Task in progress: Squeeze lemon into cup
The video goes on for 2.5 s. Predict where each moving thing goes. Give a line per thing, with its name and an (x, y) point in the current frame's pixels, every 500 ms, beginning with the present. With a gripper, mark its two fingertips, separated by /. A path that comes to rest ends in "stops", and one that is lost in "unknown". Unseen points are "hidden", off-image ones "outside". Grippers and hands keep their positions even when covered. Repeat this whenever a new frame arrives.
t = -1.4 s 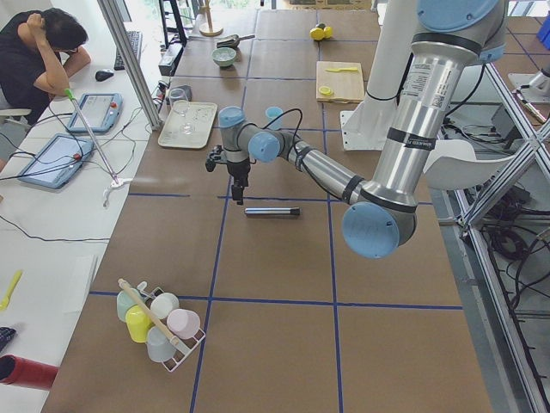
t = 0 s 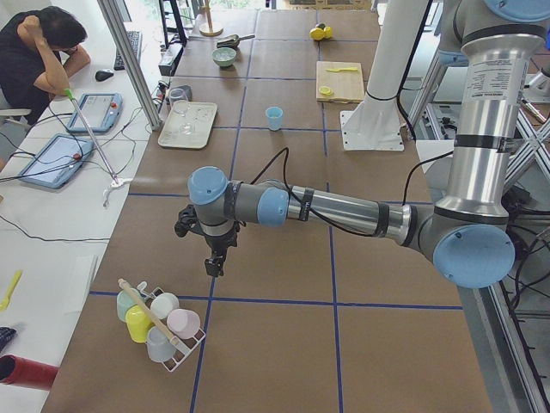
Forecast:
robot's left gripper: (221, 273)/(233, 247) (216, 285)/(229, 257) (222, 305)/(232, 274) stops

